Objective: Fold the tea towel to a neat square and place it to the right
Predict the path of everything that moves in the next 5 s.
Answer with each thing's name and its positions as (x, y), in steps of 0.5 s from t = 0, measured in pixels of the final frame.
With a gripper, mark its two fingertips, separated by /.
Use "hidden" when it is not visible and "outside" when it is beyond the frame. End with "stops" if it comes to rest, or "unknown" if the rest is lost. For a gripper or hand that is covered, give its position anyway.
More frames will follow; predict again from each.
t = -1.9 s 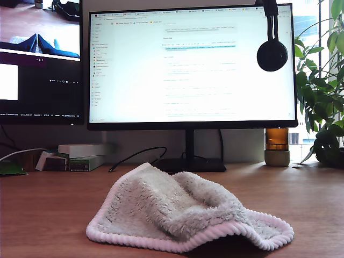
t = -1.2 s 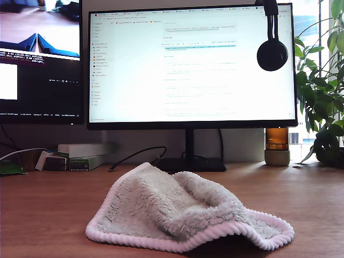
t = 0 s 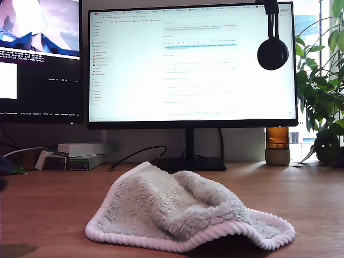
fluffy tea towel with pink trim: (182, 211) (182, 211) (182, 211) (182, 211) (191, 208) (197, 206) stops
left gripper: (12, 168)/(6, 184) (34, 176)/(20, 202) (80, 178)/(62, 201) (101, 201)/(81, 223) (125, 212)/(106, 232) (122, 228)/(116, 234) (126, 222)/(122, 227) (126, 206)/(123, 211) (126, 200)/(123, 206) stops
right gripper: outside (317, 172)/(339, 199) (312, 193)/(334, 217) (309, 190)/(330, 213) (306, 187)/(326, 209) (300, 188)/(320, 211) (300, 190)/(321, 213) (300, 190)/(321, 213) (281, 200)/(304, 220) (280, 215)/(296, 226) (279, 225)/(290, 231)

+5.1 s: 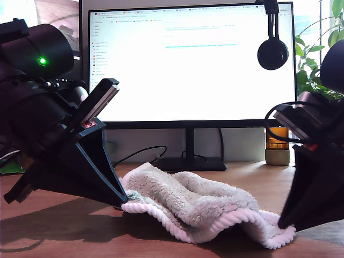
fluffy tea towel with pink trim: (199, 205) (191, 211) (192, 202) (189, 207) (183, 221) stops
left gripper: (126, 200)/(123, 206) (104, 182)/(100, 186) (68, 194)/(63, 199) (48, 203)/(42, 208) (27, 225)/(15, 230) (78, 176)/(57, 189) (99, 144)/(83, 157) (125, 146)/(110, 160) (141, 154)/(128, 168) (143, 163)/(128, 172) (146, 167)/(131, 173)
right gripper: (279, 225)/(290, 231) (284, 216)/(293, 220) (334, 224)/(343, 226) (339, 230)/(343, 231) (340, 242)/(343, 245) (297, 188)/(331, 199) (260, 150)/(288, 161) (247, 129)/(270, 138) (243, 122)/(263, 130) (241, 119)/(262, 128) (239, 117)/(260, 126)

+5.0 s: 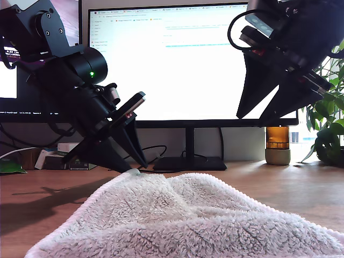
fluffy tea towel with pink trim: (183, 221) (182, 220) (180, 219) (180, 217) (179, 217) (177, 218) (182, 216) (187, 213) (186, 215) (182, 220) (182, 221)
left gripper: (146, 167)/(132, 173) (146, 163)/(142, 166) (144, 150)/(141, 152) (144, 139)/(140, 141) (141, 140)/(137, 143) (127, 149)/(123, 152) (111, 155)/(107, 158) (97, 160)/(93, 163) (93, 161)/(88, 164) (91, 158)/(85, 161) (94, 113)/(90, 116)
right gripper: (239, 117)/(260, 126) (223, 151)/(240, 160) (208, 163)/(229, 172) (196, 173)/(218, 183) (194, 175)/(211, 182) (199, 180)/(204, 182) (223, 162)/(229, 163) (247, 149)/(253, 149) (251, 151)/(257, 151) (234, 149)/(241, 150) (230, 139)/(234, 140)

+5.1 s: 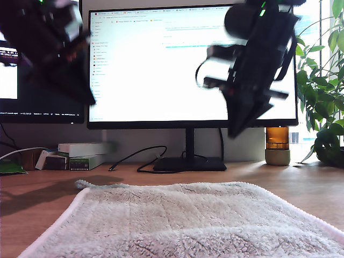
fluffy tea towel with pink trim: (182, 221) (182, 221) (182, 221) (182, 221) (182, 221) (182, 221) (182, 221) (182, 221) (182, 221) (187, 215) (192, 208)
left gripper: (95, 102)/(91, 104) (86, 96)/(83, 99) (76, 122)/(72, 126) (60, 165)/(41, 179) (49, 201)/(10, 230) (59, 235)/(15, 257) (56, 243)/(10, 257) (57, 251)/(15, 257) (48, 257)/(41, 257) (75, 217)/(68, 219) (101, 175)/(95, 181)
right gripper: (230, 137)/(233, 137) (241, 104)/(244, 106) (253, 133)/(257, 137) (256, 150)/(263, 158) (250, 144)/(261, 157) (246, 140)/(257, 154) (244, 139)/(254, 152) (244, 139)/(254, 152) (245, 142)/(256, 155) (253, 162)/(271, 178) (262, 182)/(285, 202)

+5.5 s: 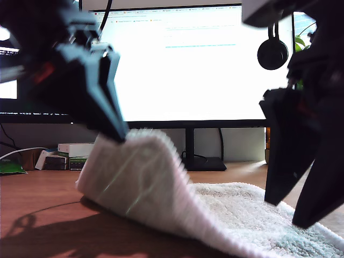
fluffy tea towel with pink trim: (197, 202) (192, 192) (189, 182) (188, 177) (186, 180) (178, 188) (169, 198) (167, 208) (165, 215) (164, 215) (162, 215)
left gripper: (127, 134)/(122, 142) (132, 115)/(127, 122) (126, 100)/(122, 108) (118, 92)/(114, 101) (101, 104)/(95, 113) (56, 119)/(48, 127) (8, 127)/(1, 135) (8, 132)/(7, 140) (45, 150)/(38, 159) (55, 160)/(49, 168) (66, 171)/(60, 177)
right gripper: (270, 203)/(299, 226) (271, 208)/(293, 232) (280, 206)/(297, 234) (296, 203)/(307, 231) (312, 210)/(318, 233) (331, 217)/(334, 239) (343, 220)/(343, 239) outside (295, 210)/(298, 222) (268, 200)/(272, 209) (242, 191)/(245, 197)

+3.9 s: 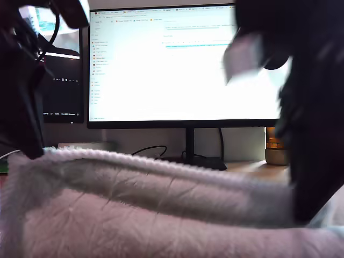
fluffy tea towel with pink trim: (166, 215) (164, 215) (162, 215) (161, 217) (161, 220) stops
left gripper: (44, 149)/(37, 158) (54, 159)/(48, 167) (65, 170)/(59, 176) (68, 166)/(63, 171) (68, 157)/(63, 161) (69, 128)/(65, 132) (71, 96)/(67, 100) (73, 109)/(69, 114) (75, 122)/(71, 128) (80, 145)/(76, 151) (92, 191)/(87, 198)
right gripper: (297, 211)/(301, 223) (271, 201)/(274, 211) (244, 192)/(248, 198) (236, 191)/(240, 196) (236, 194)/(240, 197) (232, 175)/(236, 178) (228, 151)/(232, 153) (227, 157)/(231, 160) (226, 164)/(230, 167) (223, 174)/(227, 177) (215, 190)/(219, 193)

